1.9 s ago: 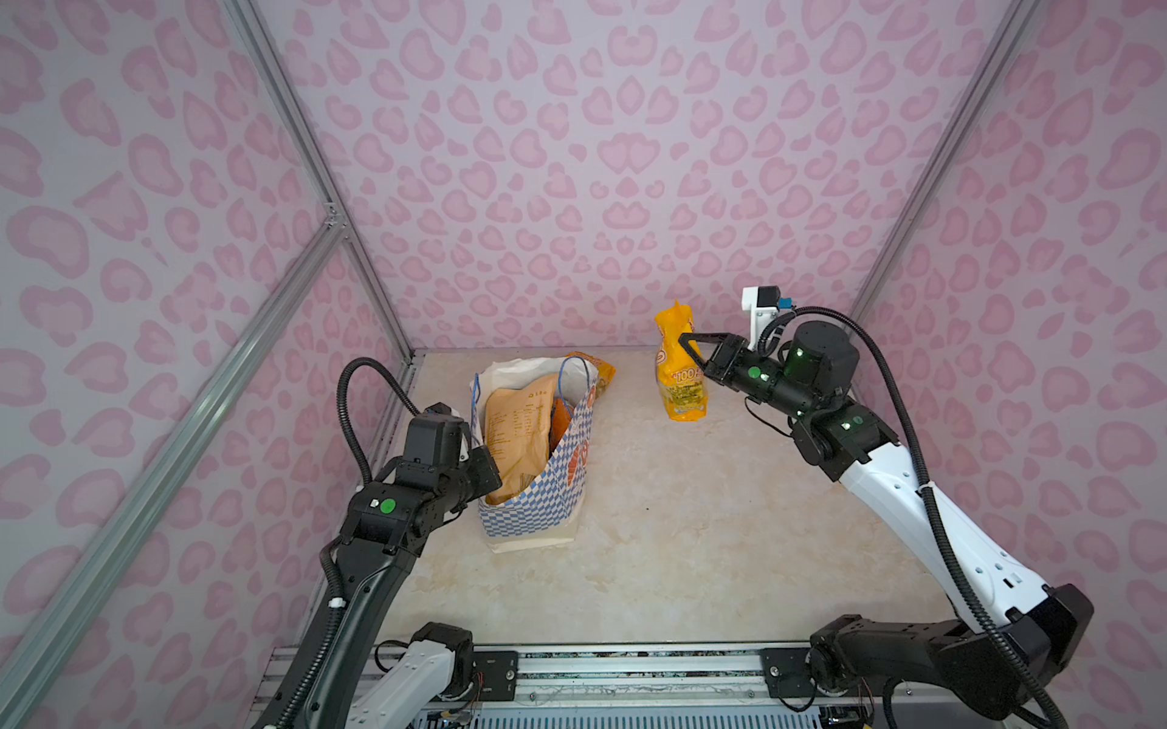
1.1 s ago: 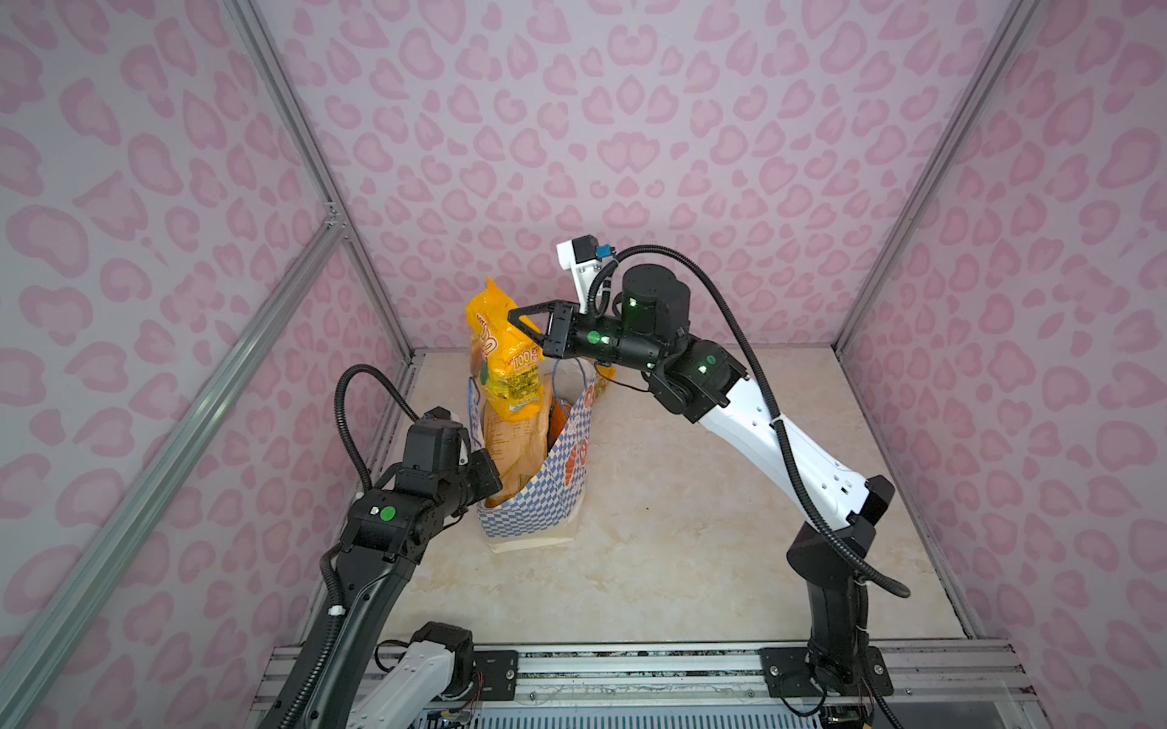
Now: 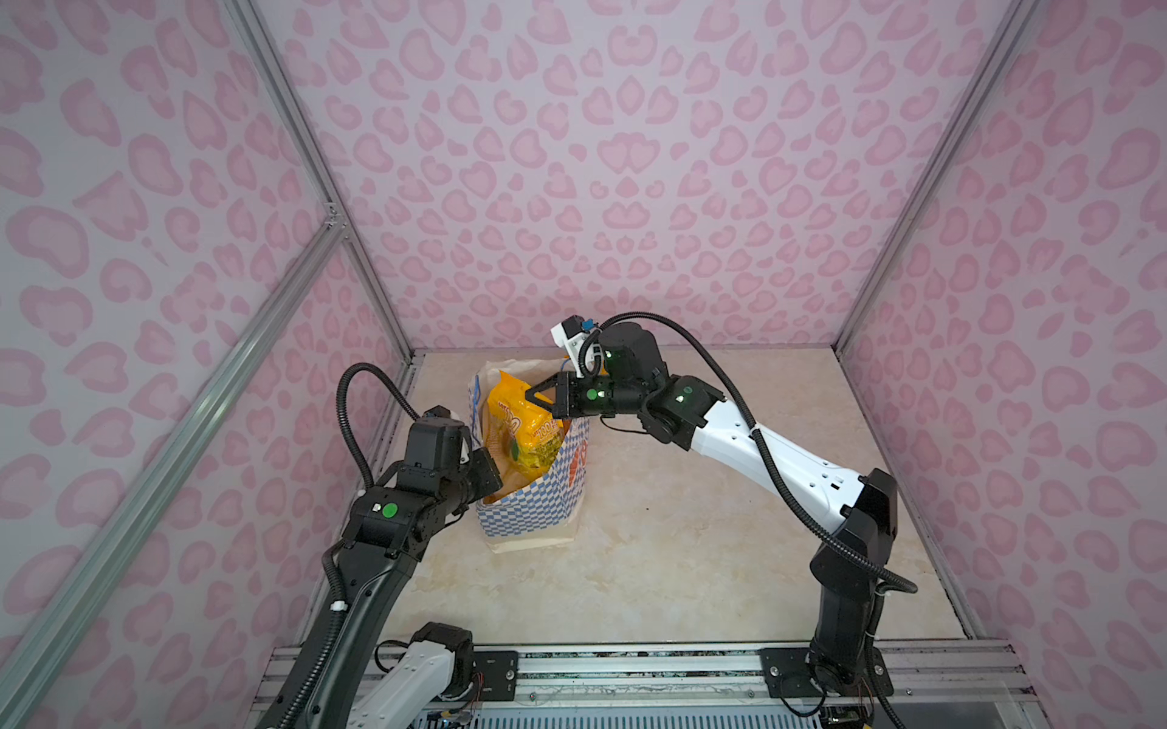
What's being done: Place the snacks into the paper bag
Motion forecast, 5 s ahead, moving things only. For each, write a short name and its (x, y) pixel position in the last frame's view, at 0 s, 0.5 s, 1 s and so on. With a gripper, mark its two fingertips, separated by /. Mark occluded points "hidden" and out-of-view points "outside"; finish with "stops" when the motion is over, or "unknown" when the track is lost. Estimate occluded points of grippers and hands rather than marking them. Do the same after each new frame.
large yellow mango snack pouch: (523, 425) (519, 442) (509, 454) (513, 454) (514, 456) (514, 456) (513, 456) (513, 455) (524, 452) (535, 448) (529, 456)
tan snack pouch: (516, 445) (516, 446) (516, 447) (516, 446) (516, 445) (517, 445) (517, 445) (518, 444) (524, 433) (530, 422) (534, 426)
robot's left gripper: (488, 468)/(493, 466) (487, 470)/(491, 468) (485, 470)/(489, 468) (482, 468)/(487, 465) (451, 468)/(497, 447) (442, 409)/(493, 387) (471, 397)/(514, 374) (490, 392)/(528, 368) (488, 392)/(526, 369) (503, 361)/(535, 335) (486, 383)/(522, 355)
robot's right gripper: (527, 395)/(528, 395) (538, 412)/(540, 412) (527, 444)/(528, 444) (531, 415)/(556, 403) (534, 393)/(572, 381) (513, 367)/(545, 367) (517, 366)/(549, 369) (502, 358)/(533, 365) (494, 366)/(522, 378) (508, 335)/(534, 348) (538, 353)/(562, 361)

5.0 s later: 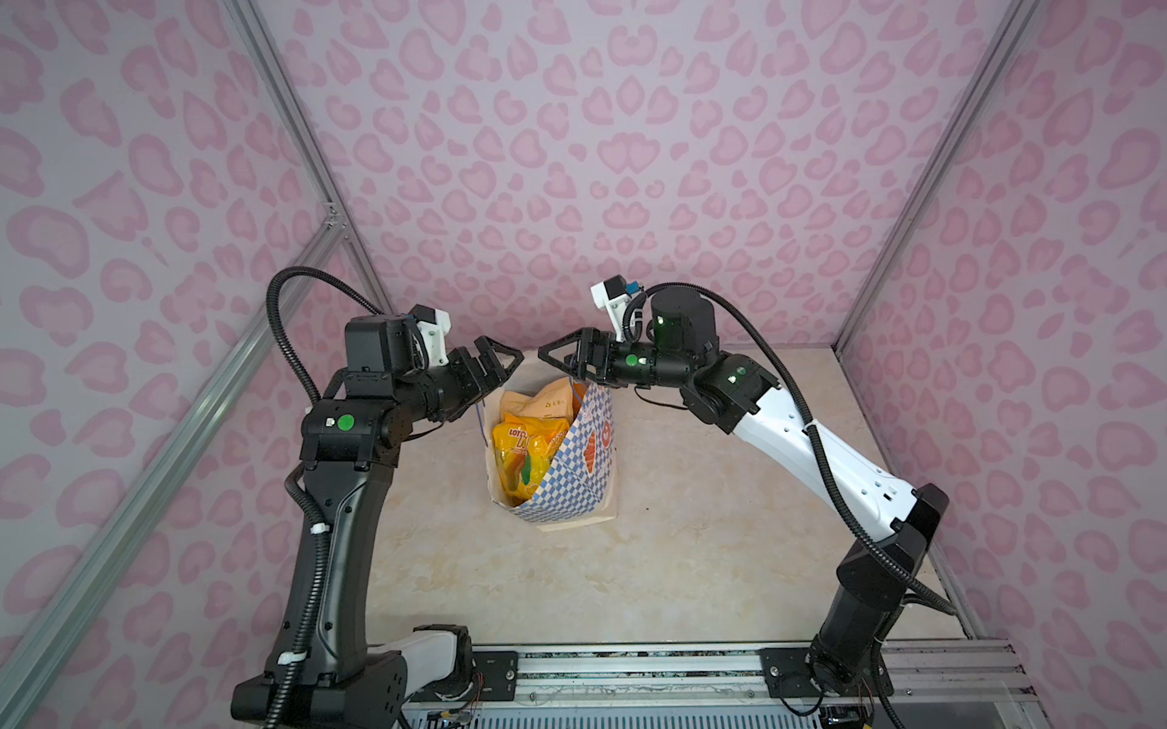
blue checkered paper bag: (551, 441) (551, 439) (565, 437) (567, 437) (567, 437) (556, 455) (529, 467) stops
large yellow mango snack pouch: (529, 456) (534, 456) (547, 448) (547, 448) (545, 448) (539, 459) (502, 480) stops
small yellow snack pouch: (585, 374) (585, 374) hidden hidden hidden (585, 374) (585, 374) (585, 374) (584, 372) (605, 380) (635, 373)
tan snack pouch: (534, 426) (540, 426) (554, 423) (554, 423) (554, 423) (548, 439) (515, 454) stops
robot's left gripper: (486, 383)/(522, 355) (471, 362)/(509, 335) (455, 389)/(498, 365) (485, 462)/(530, 451) (496, 457)/(509, 454) (484, 460)/(486, 459) (444, 489)/(446, 488) (440, 489)/(442, 488) (443, 488)/(445, 487) (445, 487)/(447, 486) (454, 484)/(456, 483)
robot's right gripper: (538, 353)/(562, 361) (554, 348)/(576, 359) (594, 353)/(623, 365) (651, 378)/(690, 385) (673, 386)/(709, 397) (657, 387)/(693, 398) (611, 377)/(641, 389) (579, 395)/(602, 413) (573, 392)/(587, 406) (593, 399)/(594, 400) (650, 378)/(651, 378)

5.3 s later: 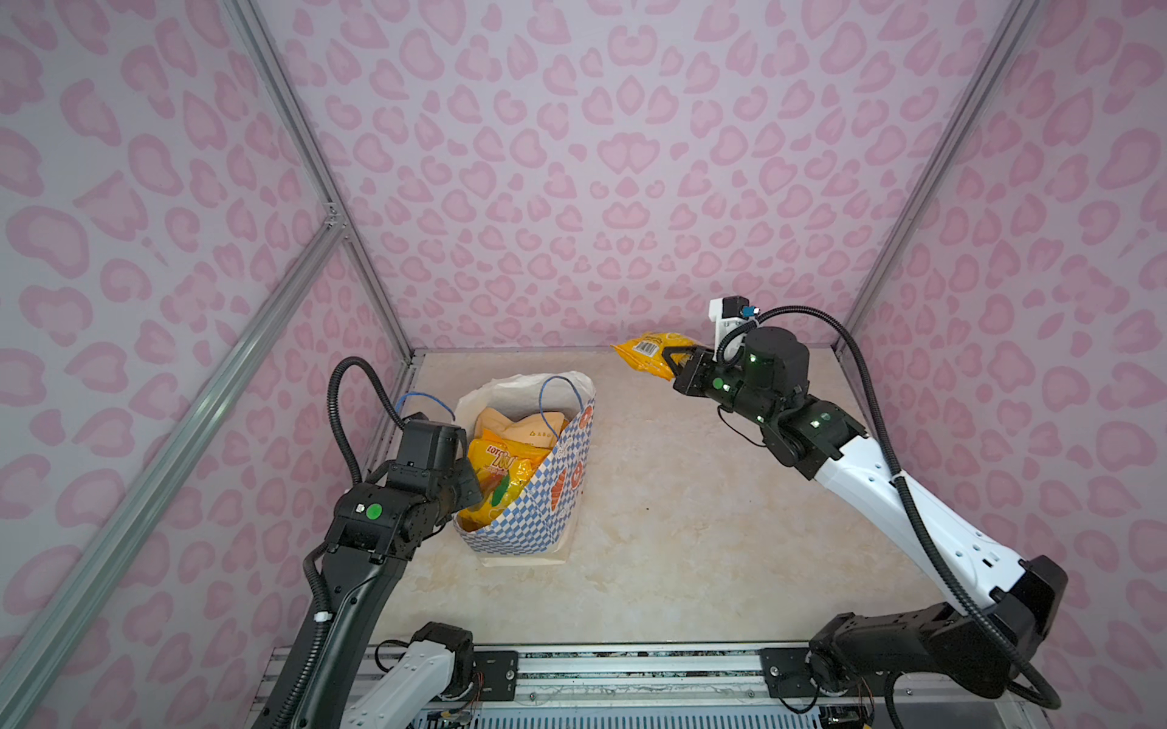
small yellow snack pouch: (655, 354) (570, 343) (520, 379) (517, 402) (517, 405) (533, 412) stops
robot's left gripper: (457, 482)/(459, 482) (457, 484)/(459, 483) (461, 482)/(463, 481) (461, 481)/(464, 480) (461, 481)/(463, 480) (461, 480)/(463, 479) (462, 479)/(464, 478) (425, 472)/(478, 447) (427, 456)/(479, 429) (453, 437)/(499, 412) (466, 423)/(508, 399)
robot's right gripper: (663, 351)/(664, 352) (566, 317)/(567, 316) (517, 364)/(518, 364) (514, 386)/(515, 386) (518, 385)/(519, 385) (530, 401)/(531, 401) (515, 382)/(536, 381) (519, 397)/(560, 383) (504, 423)/(551, 411) (492, 422)/(540, 418) (506, 407)/(554, 402)

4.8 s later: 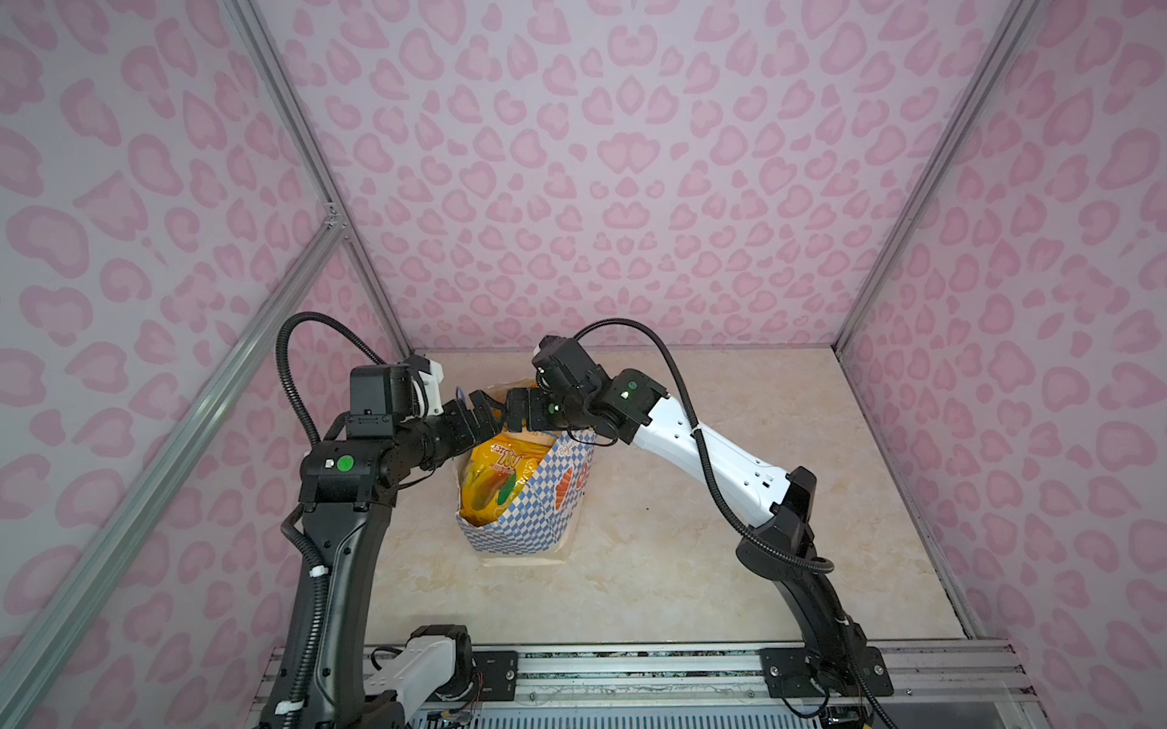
large yellow mango snack pouch: (500, 477) (498, 476) (500, 476) (503, 479) (498, 477) (498, 476) (498, 476) (498, 476) (494, 476) (498, 477) (526, 476)
small yellow snack pouch: (531, 412) (531, 414) (529, 414) (531, 416) (529, 412) (529, 412) (529, 412) (529, 412) (527, 410) (529, 410) (553, 406)
tan snack pouch: (512, 459) (512, 457) (512, 457) (514, 459) (512, 457) (512, 457) (512, 457) (511, 457) (509, 457) (512, 456) (538, 454)
robot's left gripper: (464, 434)/(507, 410) (476, 414)/(515, 390) (489, 398)/(522, 373) (490, 396)/(522, 372) (490, 401)/(522, 376) (489, 403)/(522, 379) (489, 404)/(521, 379) (490, 407)/(523, 382) (492, 407)/(523, 381) (495, 400)/(525, 376) (507, 386)/(531, 361)
robot's right gripper: (502, 413)/(550, 412) (511, 405)/(558, 400) (496, 432)/(543, 424) (477, 430)/(518, 424) (525, 400)/(571, 400) (516, 391)/(561, 401) (524, 384)/(567, 400) (524, 375)/(564, 392) (506, 348)/(539, 366) (491, 344)/(525, 358) (529, 349)/(561, 362)

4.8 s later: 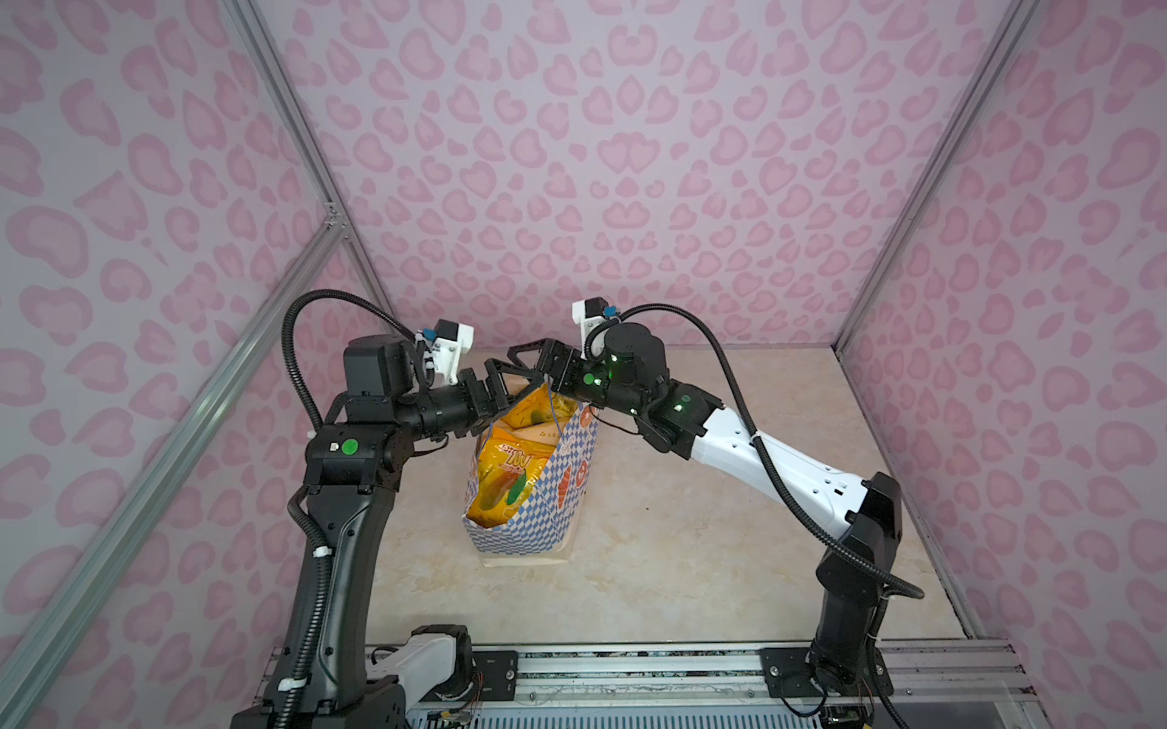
blue checkered paper bag: (531, 472) (575, 457) (627, 441) (620, 447) stops
large yellow mango snack pouch: (509, 479) (560, 470) (625, 461) (611, 456) stops
small yellow snack pouch: (538, 410) (584, 398) (634, 386) (626, 392) stops
tan snack pouch: (522, 457) (572, 448) (629, 436) (613, 437) stops
robot's left gripper: (513, 397)/(538, 375) (520, 384)/(544, 357) (567, 364)/(596, 339) (575, 363)/(606, 339) (564, 363)/(596, 338) (561, 390)/(594, 372) (505, 425)/(551, 414) (437, 477)/(487, 459) (413, 490)/(459, 464) (430, 468)/(477, 454) (431, 453)/(477, 441)
robot's right gripper: (508, 352)/(542, 365) (576, 343)/(604, 355) (651, 333)/(678, 348) (668, 339)/(695, 356) (684, 336)/(714, 357) (685, 364)/(721, 385) (719, 377)/(764, 390) (782, 428)/(835, 443) (792, 451)/(840, 469) (775, 457)/(824, 465) (772, 440)/(820, 447)

